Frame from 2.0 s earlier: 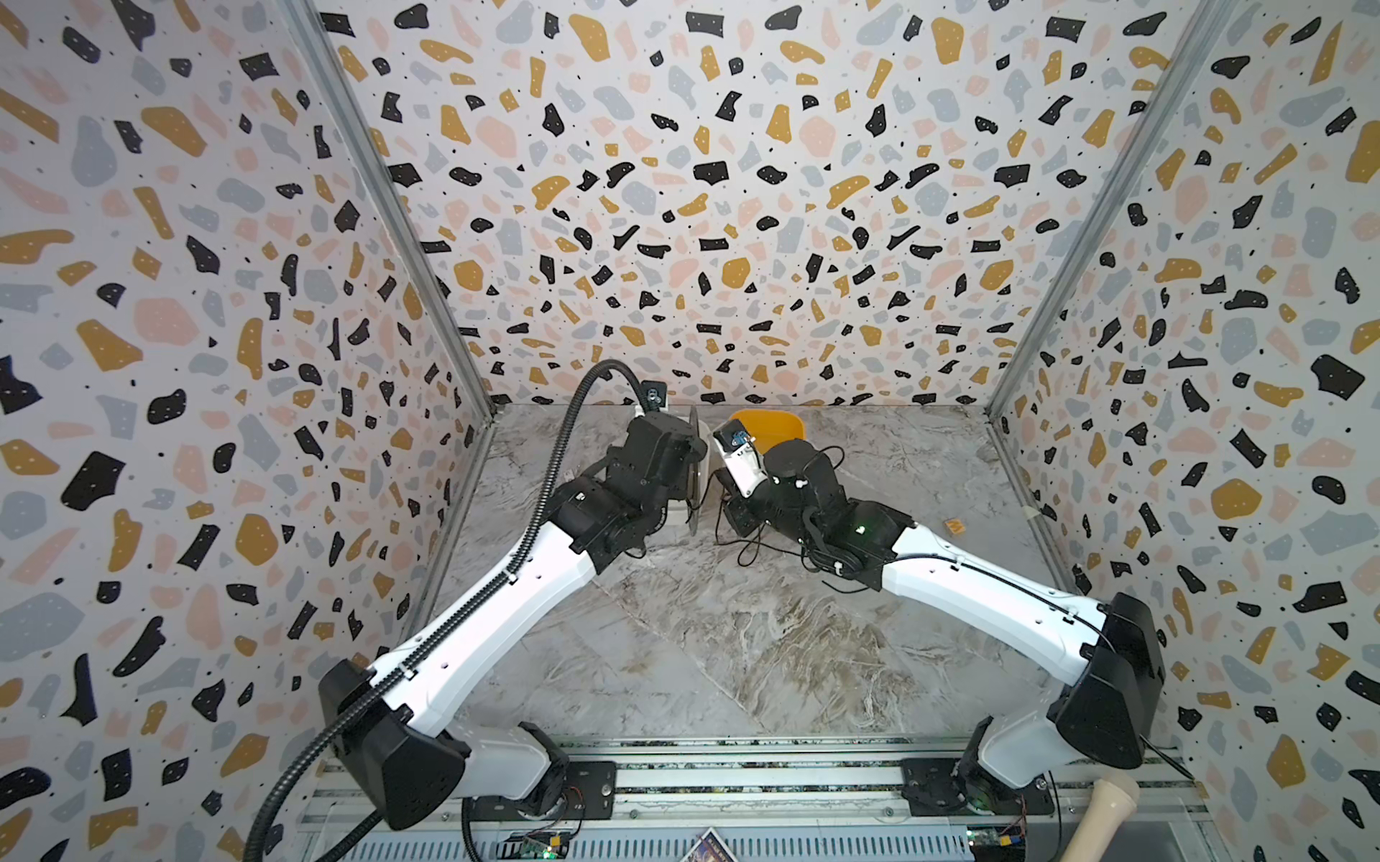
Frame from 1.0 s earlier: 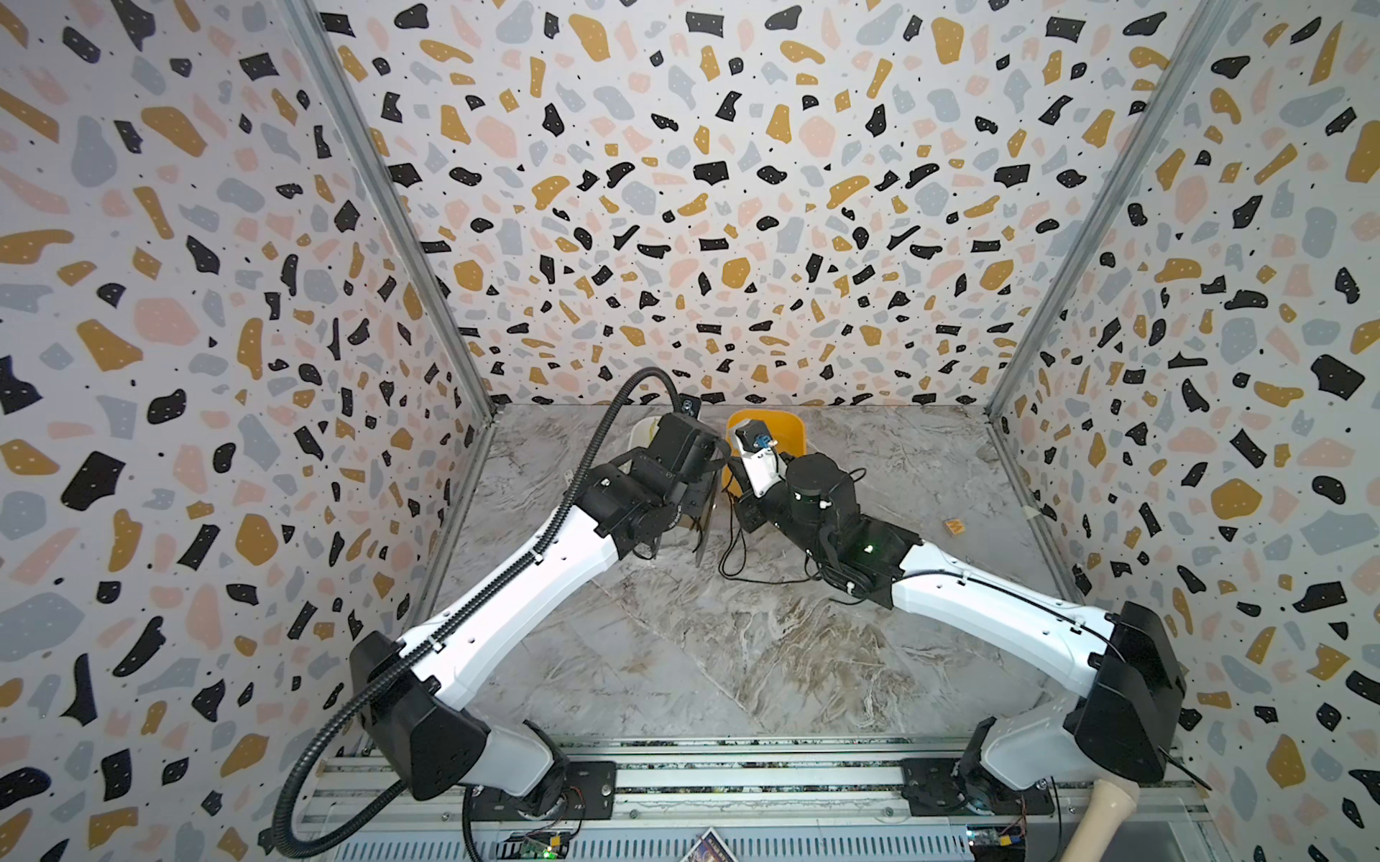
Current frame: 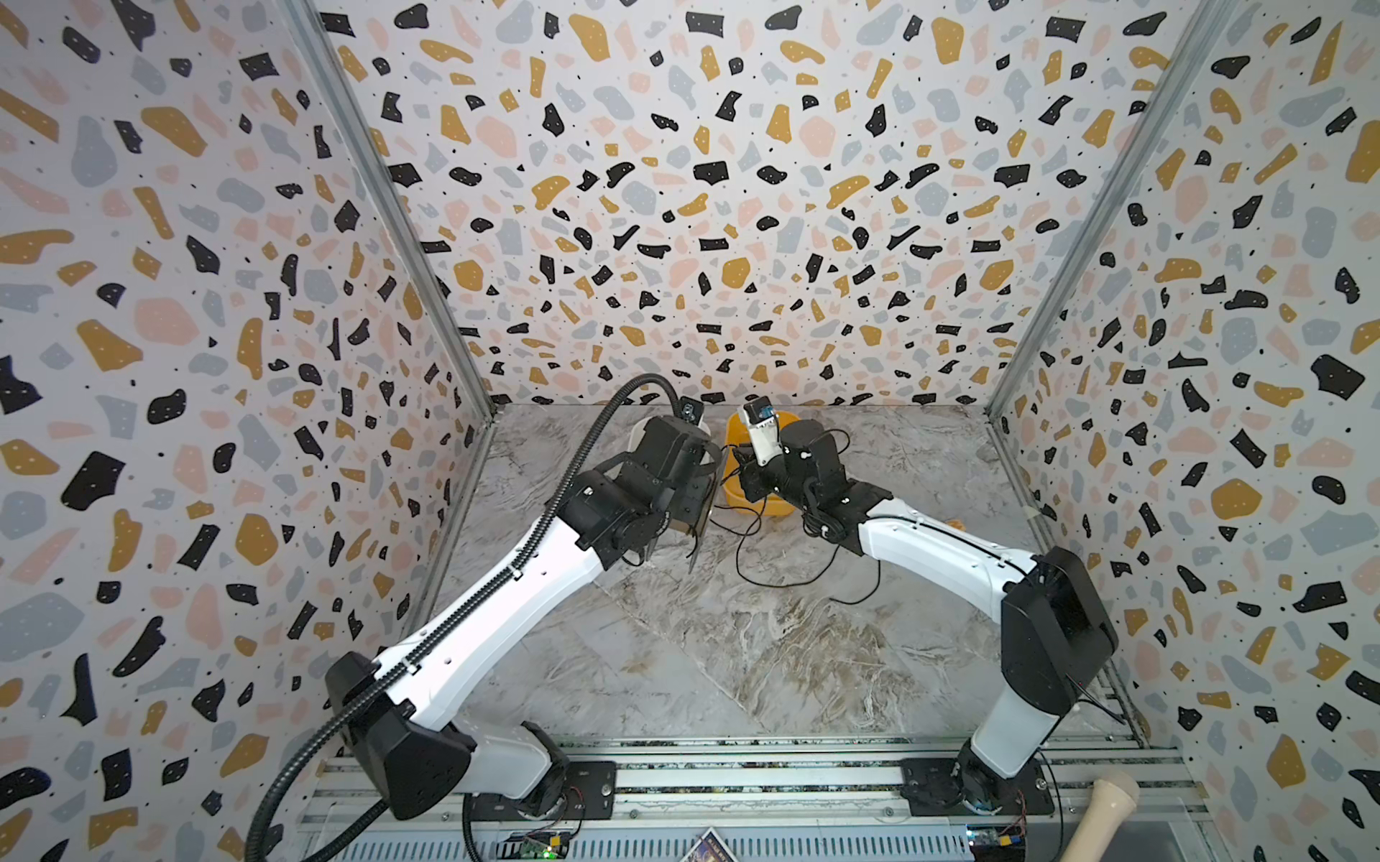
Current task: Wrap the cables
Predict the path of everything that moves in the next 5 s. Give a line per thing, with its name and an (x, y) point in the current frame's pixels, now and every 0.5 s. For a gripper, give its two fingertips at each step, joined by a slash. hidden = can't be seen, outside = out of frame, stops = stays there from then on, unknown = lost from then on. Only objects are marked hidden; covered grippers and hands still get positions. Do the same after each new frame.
grey cable spool: (684, 491) (679, 491) (679, 491) (679, 491) (616, 471) (598, 468) (599, 468) (602, 468) (622, 487) (638, 504) (638, 513)
thin black cable: (785, 547) (785, 552) (785, 552) (789, 550) (812, 507) (834, 478) (827, 496) (815, 522) stops
small orange piece: (953, 526) (953, 526) (953, 526) (953, 526) hidden (985, 513) stops
robot's left gripper: (677, 471)/(679, 472) (674, 463)/(676, 463) (677, 461)/(679, 461) (676, 461)/(677, 462) (591, 438)/(593, 438) (567, 434)/(569, 434) (568, 434)/(570, 434) (574, 435)/(575, 435) (604, 451)/(606, 451) (619, 468)/(620, 469) (621, 475)/(622, 476)
robot's right gripper: (735, 450)/(740, 447) (731, 500)/(746, 491) (753, 510)/(781, 490) (743, 505)/(756, 497) (845, 490)/(846, 490) (978, 520)/(980, 521) (1003, 533)/(1004, 535) (985, 520)/(1007, 544) (859, 482)/(890, 481) (738, 483)/(762, 468) (693, 490)/(712, 478)

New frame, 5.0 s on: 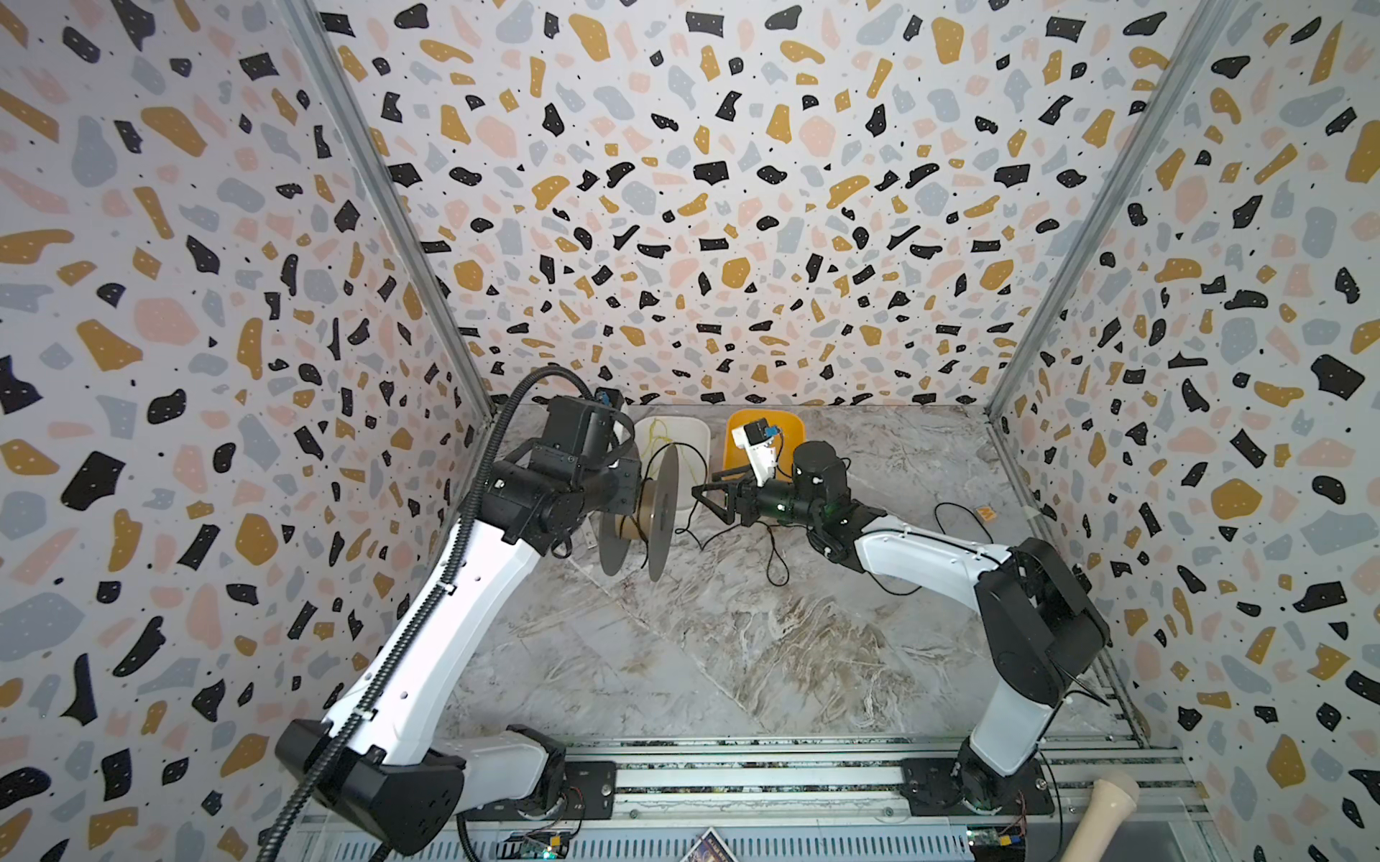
grey cable spool: (638, 513) (640, 510) (645, 493) (645, 501) (647, 496) (656, 481) (651, 440) (651, 424) (641, 424) (647, 437) (648, 448)
thin black cable: (809, 530) (809, 531) (812, 533) (815, 534) (815, 532) (813, 530) (808, 540) (806, 543) (803, 545) (795, 568) (792, 572)
yellow plastic bin: (763, 461) (763, 461) (763, 461) (763, 461) (763, 461) (762, 450) (749, 484) (746, 497) stops
robot's left gripper: (621, 475)/(622, 476) (620, 477)/(622, 477) (623, 455)/(625, 456) (624, 462)/(626, 462) (627, 460)/(629, 460) (632, 456)/(634, 457) (616, 408)/(618, 408) (618, 399)/(620, 398) (606, 394)/(608, 394) (616, 414)/(618, 414) (624, 425)/(625, 425)
robot's right gripper: (693, 490)/(712, 478) (714, 489)/(742, 479) (705, 541)/(732, 515) (690, 545)/(713, 524) (702, 518)/(703, 517) (726, 489)/(728, 489) (715, 527)/(716, 527) (728, 517)/(729, 517) (714, 560)/(715, 559) (650, 591)/(652, 590) (637, 569)/(639, 567)

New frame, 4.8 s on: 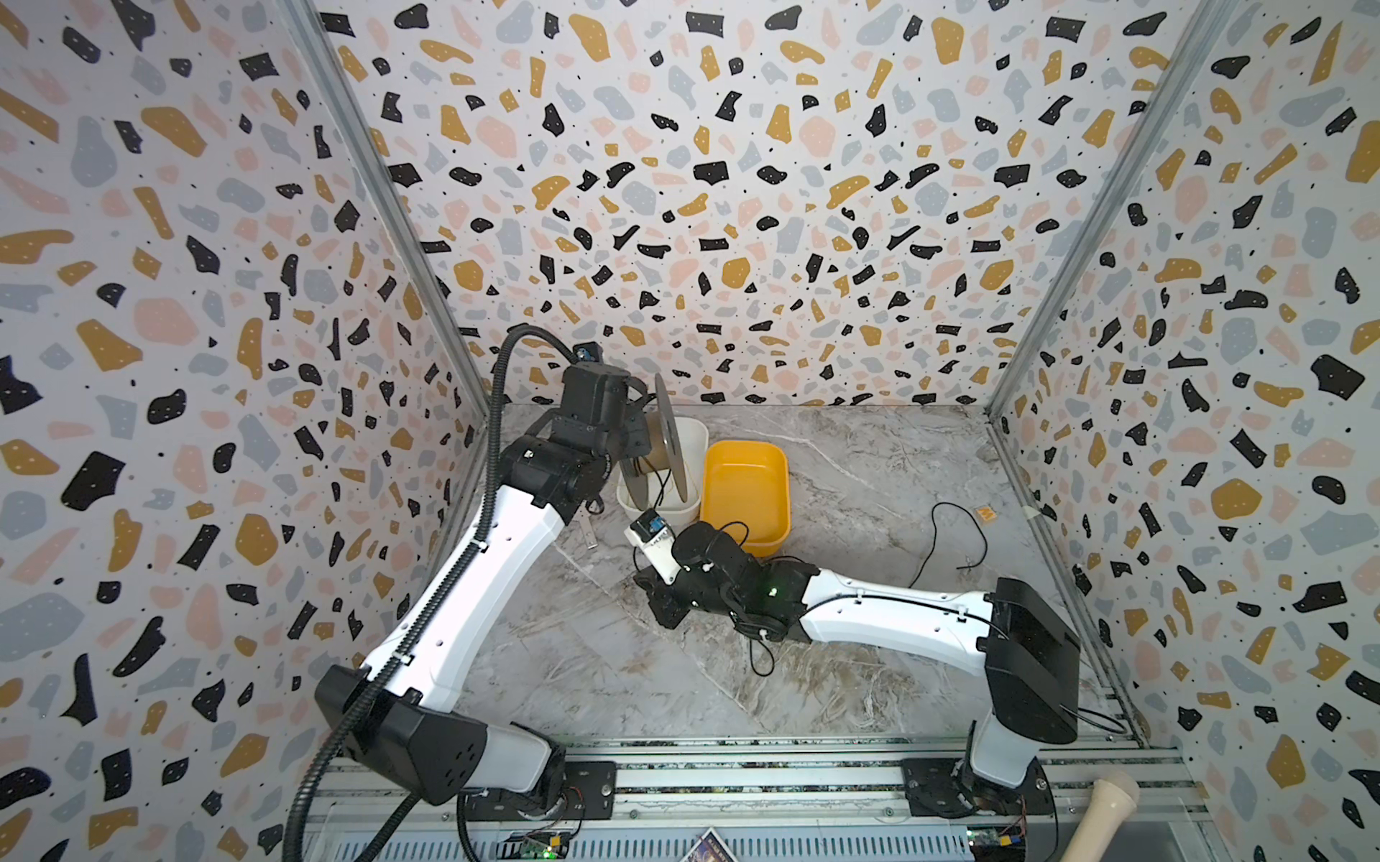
grey cable spool: (651, 442) (643, 457) (667, 473) (674, 481) (676, 492) (669, 506) (672, 506) (689, 484) (702, 458) (690, 447) (684, 432)
thin black cable: (791, 573) (793, 569) (814, 553) (815, 546) (815, 541) (815, 526) (823, 522) (839, 532) (850, 539) (839, 534) (830, 527)
robot's left gripper: (622, 419)/(624, 419) (621, 436)/(622, 436) (650, 440)/(652, 440) (668, 454)/(670, 454) (671, 461)/(673, 462) (666, 477)/(668, 478) (666, 486)/(667, 486) (672, 448)/(674, 449) (683, 425)/(685, 426) (662, 412)/(663, 412) (657, 402)/(659, 403)
robot's right gripper: (635, 580)/(636, 579) (672, 518)/(673, 517) (726, 445)/(727, 444) (731, 434)/(732, 433) (731, 444)/(732, 443) (770, 425)/(776, 422) (768, 424)/(773, 421) (760, 456)/(765, 453) (757, 480)/(762, 477) (749, 492)/(767, 481) (763, 504)/(790, 487)

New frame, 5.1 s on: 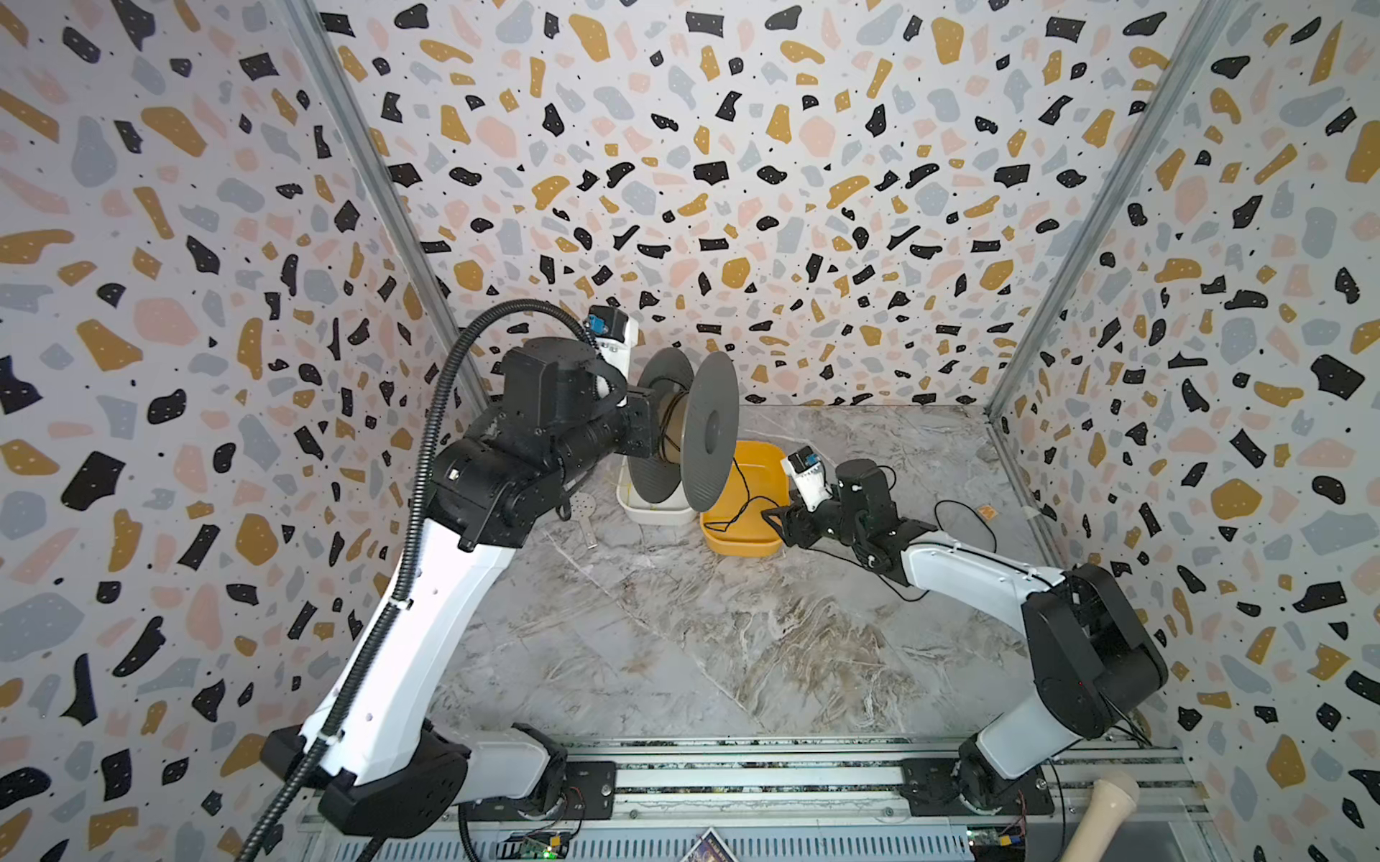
grey cable spool: (684, 429) (679, 413) (677, 412) (673, 411) (639, 405) (612, 400) (612, 393) (615, 389) (630, 393) stops
thin black cable: (828, 526) (819, 525) (815, 522) (815, 520) (818, 514) (820, 509) (822, 509) (821, 508) (808, 502) (802, 492) (802, 483)
robot's left gripper: (656, 396)/(657, 396) (648, 380)/(650, 380) (648, 378)/(650, 378) (648, 376)/(650, 376) (608, 370)/(610, 370) (570, 373)/(571, 373) (569, 370)/(570, 369) (580, 366)/(581, 366) (593, 368)/(594, 368) stops
robot's right gripper: (761, 514)/(787, 496) (749, 503)/(774, 481) (728, 509)/(749, 483) (728, 501)/(742, 484) (759, 496)/(760, 495) (839, 514)/(841, 514) (908, 549)/(909, 550) (881, 546)/(898, 552) (840, 524)/(871, 521) (782, 509)/(808, 498) (774, 486)/(783, 486)

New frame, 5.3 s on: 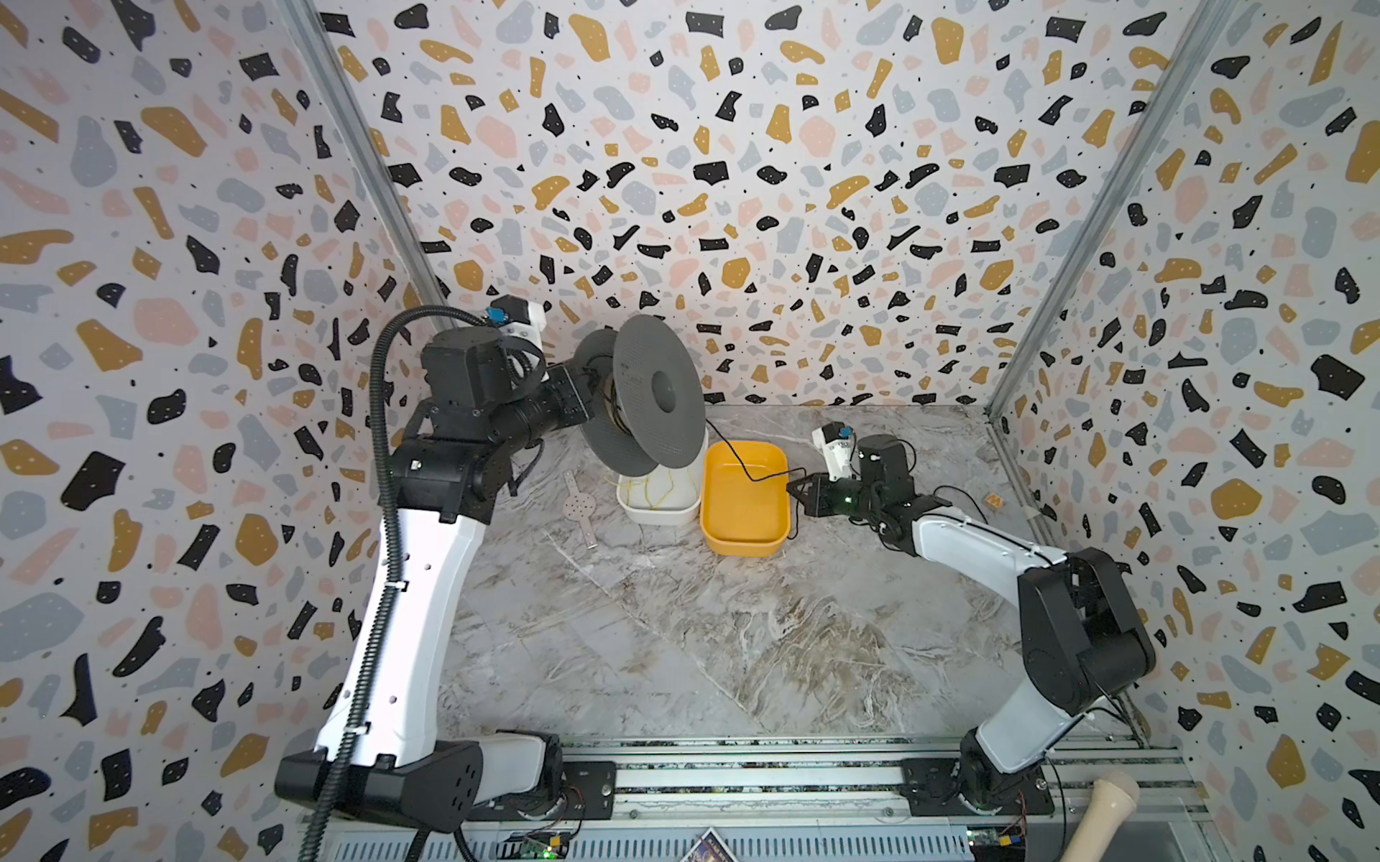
grey cable spool: (638, 397) (626, 395) (623, 415) (631, 436) (638, 448) (665, 469) (679, 496) (708, 485) (713, 458) (717, 442) (716, 441)
thin black cable: (802, 483) (796, 514) (768, 539) (744, 549) (744, 547) (777, 517) (787, 506) (798, 538) (795, 532) (792, 526) (787, 523)
robot's left gripper: (596, 374)/(598, 374) (576, 370)/(578, 369) (593, 396)/(594, 396) (605, 416)/(606, 415) (612, 420)/(613, 420) (650, 443)/(651, 443) (677, 469)/(679, 469) (693, 448)/(695, 449) (696, 426)/(698, 426) (695, 408)/(696, 409) (690, 404)/(692, 404)
robot's right gripper: (785, 488)/(786, 488) (741, 560)/(742, 559) (676, 584)/(677, 583) (682, 531)/(683, 529) (681, 521)/(683, 519) (745, 417)/(747, 416) (778, 408)/(780, 407) (763, 478)/(764, 477) (768, 518)/(772, 515) (769, 526)/(789, 507) (768, 531)/(790, 511)

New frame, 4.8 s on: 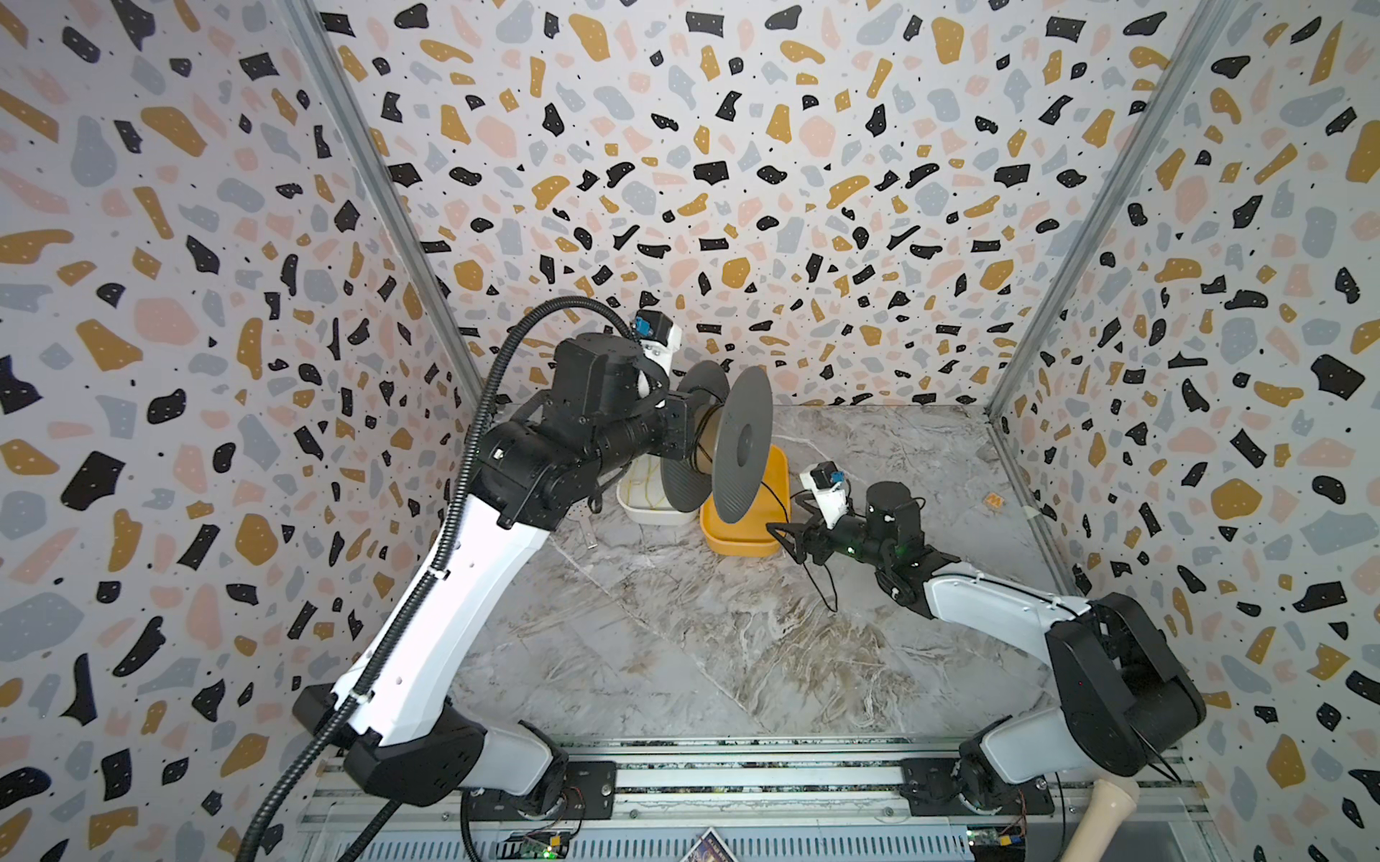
grey cable spool: (718, 440) (714, 442) (701, 425) (690, 416) (679, 439) (688, 455) (707, 483) (706, 495) (705, 499) (720, 481) (733, 455)
thin black cable: (789, 524) (785, 522) (764, 509) (749, 517) (741, 540) (771, 532) (795, 511) (788, 488) (742, 484) (762, 487) (772, 465)
robot's left gripper: (693, 405)/(695, 406) (687, 404)/(689, 405) (669, 388)/(671, 388) (658, 391)/(659, 390) (648, 419)/(650, 419) (670, 429)/(671, 429) (697, 455)/(698, 455) (714, 461)/(716, 462) (703, 472)/(704, 473) (710, 446)/(711, 447) (723, 398)/(725, 399)
robot's right gripper: (768, 526)/(795, 501) (775, 533)/(783, 526) (756, 548)/(757, 547) (707, 577)/(708, 575) (694, 545)/(695, 543) (741, 473)/(743, 472) (762, 447)/(763, 446) (774, 448)/(777, 447) (796, 473)/(809, 467) (790, 502)/(822, 486) (774, 521)/(806, 508)

